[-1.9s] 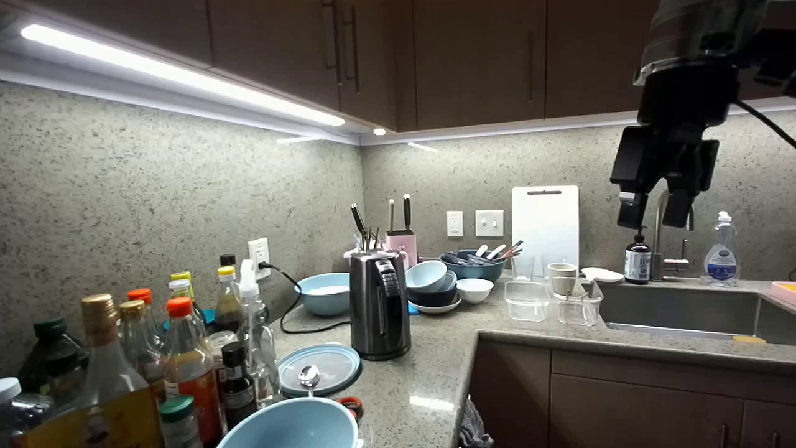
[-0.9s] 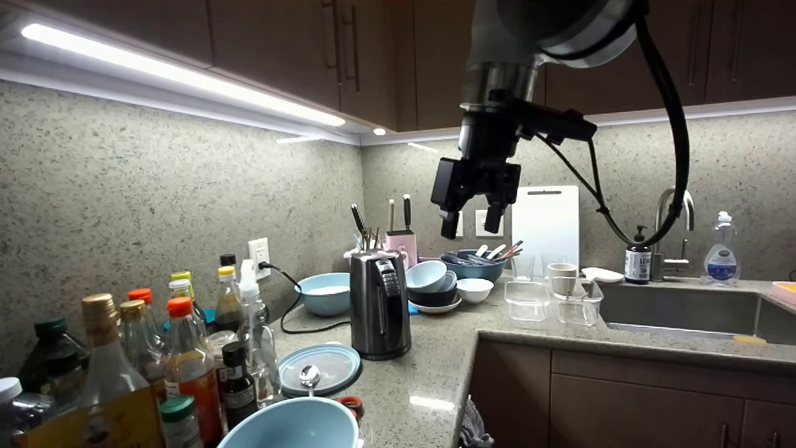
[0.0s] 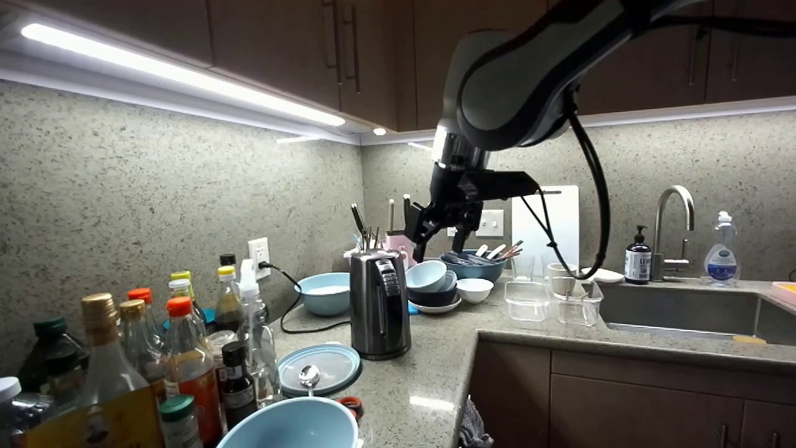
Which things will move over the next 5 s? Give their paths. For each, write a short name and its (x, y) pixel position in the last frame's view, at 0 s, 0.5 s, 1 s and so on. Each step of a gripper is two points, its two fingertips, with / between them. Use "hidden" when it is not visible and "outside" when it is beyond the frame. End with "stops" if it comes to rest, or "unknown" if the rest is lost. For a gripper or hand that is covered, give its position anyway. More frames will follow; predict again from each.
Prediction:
gripper: (456, 253)/(419, 261) (428, 276)/(394, 287) (432, 269)/(405, 288) (433, 269)/(409, 289) (425, 266)/(414, 288) (423, 266)/(419, 288) (402, 259)/(409, 278) (385, 247)/(388, 272) (385, 254)/(387, 282) stops

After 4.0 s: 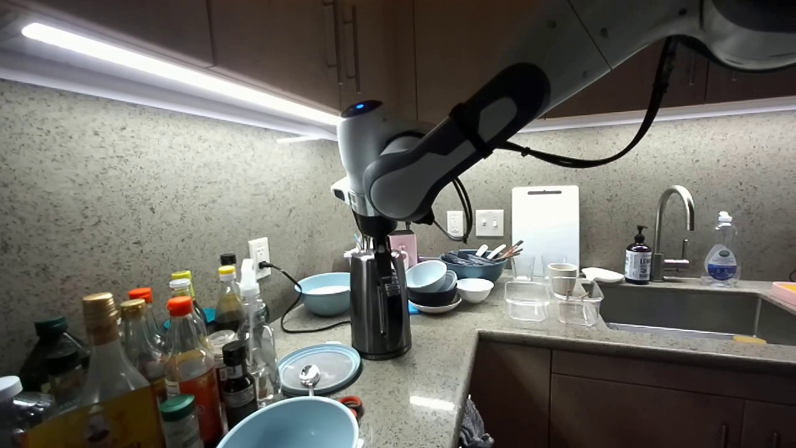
gripper: (385, 254)/(387, 282) (386, 254)/(388, 281) (386, 257)/(387, 285) (387, 257)/(386, 285) (387, 258)/(385, 287) (396, 257)/(391, 285) (410, 262)/(403, 288) (417, 257)/(409, 283) (412, 263)/(401, 287) (416, 264)/(419, 284) (411, 261)/(424, 280)

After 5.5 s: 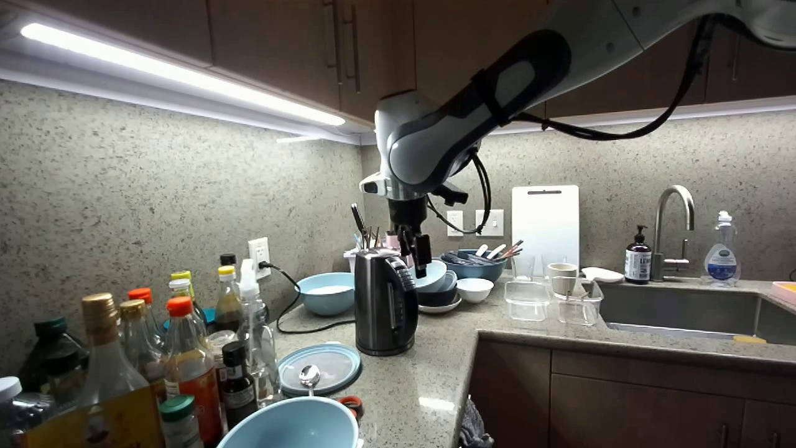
gripper: (407, 256)/(421, 277) (407, 257)/(419, 280) (406, 259)/(418, 282) (405, 258)/(417, 281) (398, 255)/(407, 279) (381, 241)/(386, 269) (384, 232)/(387, 261) (393, 254)/(395, 283) (390, 254)/(391, 283) stops

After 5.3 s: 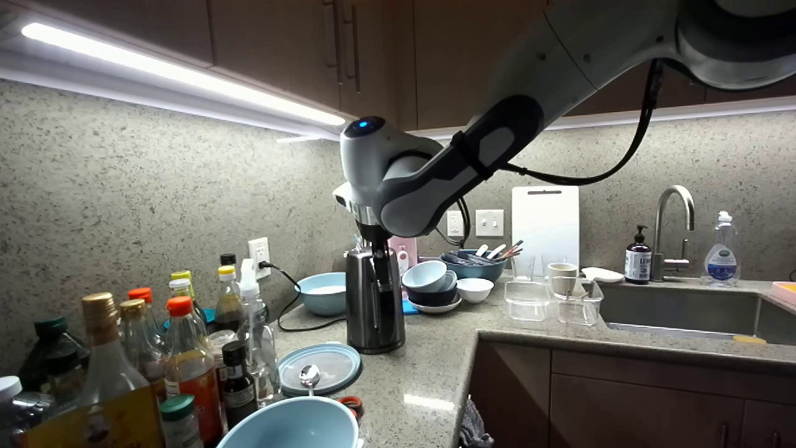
gripper: (383, 252)/(384, 281) (383, 255)/(384, 284) (384, 253)/(383, 281) (385, 254)/(382, 280) (395, 258)/(392, 284) (399, 256)/(396, 282) (412, 270)/(408, 296) (417, 274)/(413, 299) (407, 260)/(398, 282) (401, 245)/(390, 264) (389, 259)/(388, 279)

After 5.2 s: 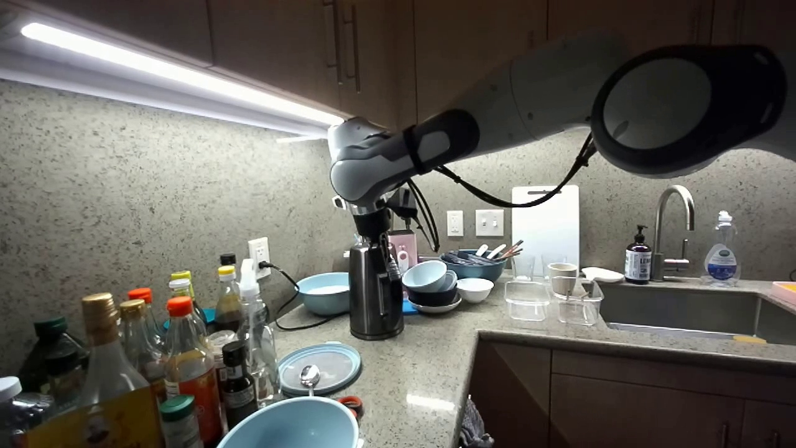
gripper: (389, 264)/(387, 283) (387, 251)/(392, 271) (385, 245)/(393, 266) (377, 237)/(392, 256) (377, 240)/(392, 259) (385, 248)/(399, 268) (391, 250)/(404, 269) (388, 252)/(400, 272) (372, 252)/(383, 275) (355, 252)/(366, 278) (358, 246)/(369, 272)

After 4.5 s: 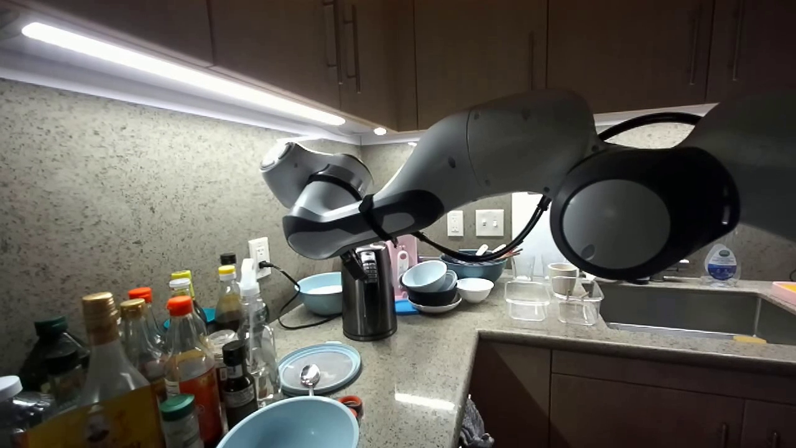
gripper: (355, 252)/(365, 278) (359, 246)/(369, 272) (368, 251)/(378, 276) (364, 250)/(375, 276) (364, 248)/(374, 274) (367, 250)/(378, 276) (361, 247)/(372, 274) (364, 239)/(375, 266) (364, 239)/(375, 266) (361, 243)/(372, 270) (354, 244)/(365, 271)

